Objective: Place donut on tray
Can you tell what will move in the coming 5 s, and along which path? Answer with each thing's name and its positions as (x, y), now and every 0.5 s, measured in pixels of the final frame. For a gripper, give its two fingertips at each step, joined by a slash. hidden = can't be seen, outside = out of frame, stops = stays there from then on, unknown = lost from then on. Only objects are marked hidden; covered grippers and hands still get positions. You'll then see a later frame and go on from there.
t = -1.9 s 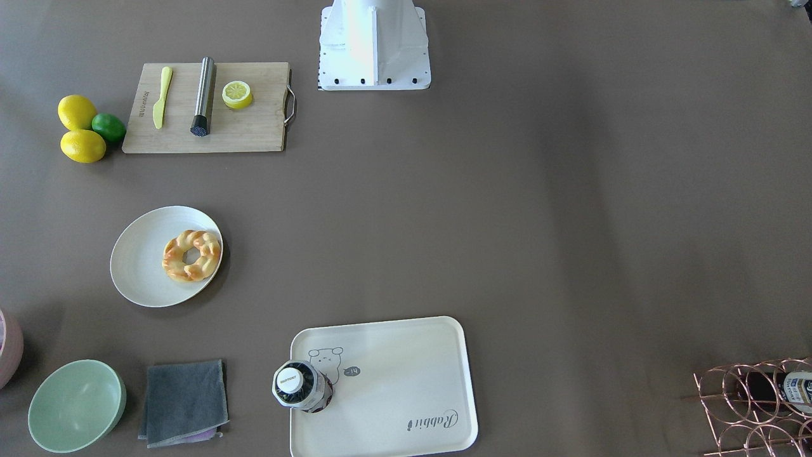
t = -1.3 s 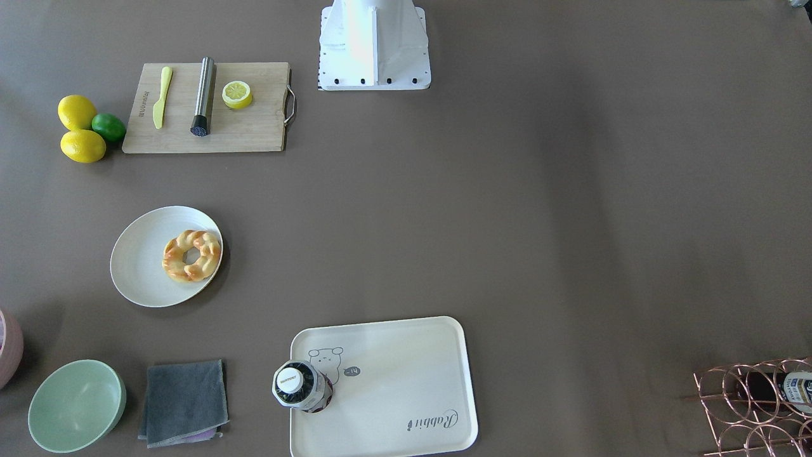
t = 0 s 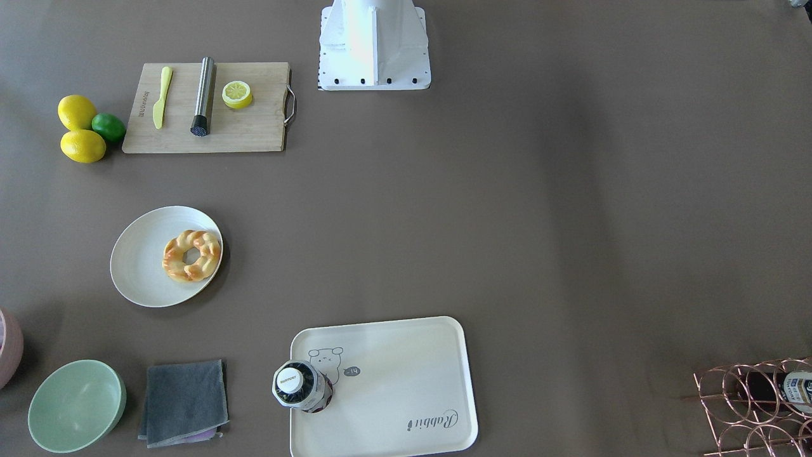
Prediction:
white plate: (166, 256) (166, 256) (166, 256) (166, 256) (166, 256) (166, 256) (166, 256) (166, 256) (181, 250) (228, 242) (307, 237)
golden twisted donut: (192, 255) (192, 255) (192, 255) (192, 255) (192, 255) (192, 255) (192, 255) (192, 255) (206, 248) (252, 241) (330, 237)
robot's left gripper: outside outside outside outside outside/(772, 195) (796, 210)/(752, 198) (795, 211)/(751, 198) (796, 212)/(751, 199) (796, 211)/(751, 198) (790, 215)/(746, 203) (734, 219)/(695, 211)
robot's right gripper: outside outside outside outside (73, 233)/(24, 240) (131, 241)/(91, 246) (136, 252)/(110, 254) (132, 253)/(127, 254) (139, 247)/(136, 247) (179, 240)/(177, 241) (278, 236)/(276, 236)

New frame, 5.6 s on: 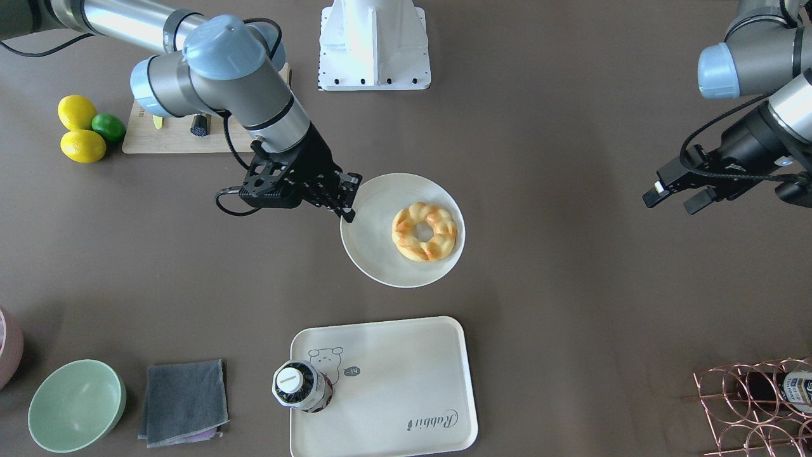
white plate: (402, 230) (447, 210) (487, 193) (491, 193) (495, 193) (494, 194) (494, 194) (494, 193) (495, 194) (493, 199) (491, 209)
golden twisted donut: (424, 231) (468, 213) (507, 198) (512, 198) (515, 198) (514, 199) (515, 199) (516, 198) (516, 199) (514, 203) (511, 213)
robot's left gripper: (632, 203)/(595, 198) (583, 200)/(550, 195) (572, 198)/(551, 195) (564, 195)/(548, 192) (557, 192)/(546, 190) (556, 190)/(546, 188) (555, 188)/(546, 186) (552, 188)/(546, 187) (550, 187)/(548, 187) (549, 187)/(547, 187) (545, 207)/(544, 207)
robot's right gripper: (393, 200)/(391, 200) (426, 181)/(424, 181) (438, 177)/(435, 177) (441, 176)/(438, 176) (441, 177)/(438, 176) (440, 177)/(438, 177) (440, 178)/(438, 178) (441, 177)/(438, 177) (442, 176)/(438, 176) (456, 172)/(421, 170) (457, 152)/(407, 151)

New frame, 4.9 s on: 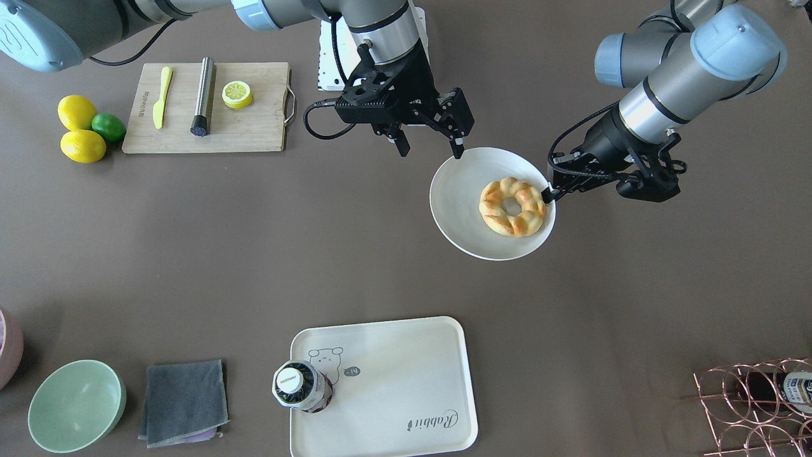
white plate: (492, 203) (482, 251) (472, 298) (447, 326) (420, 352) (393, 377) stops
golden twisted donut: (513, 207) (502, 252) (492, 297) (466, 324) (438, 349) (409, 373) stops
robot's left gripper: (547, 201)/(545, 201) (530, 267)/(528, 267) (514, 328)/(512, 329) (491, 366)/(490, 366) (460, 358)/(459, 359) (444, 351)/(436, 353) (501, 360)/(460, 371) (632, 299)/(582, 306) outside/(762, 238) outside outside
robot's right gripper: (458, 155)/(408, 153) (449, 149)/(398, 149) (392, 184)/(340, 183) (264, 228)/(209, 231) (74, 240)/(12, 252) outside outside outside outside outside outside

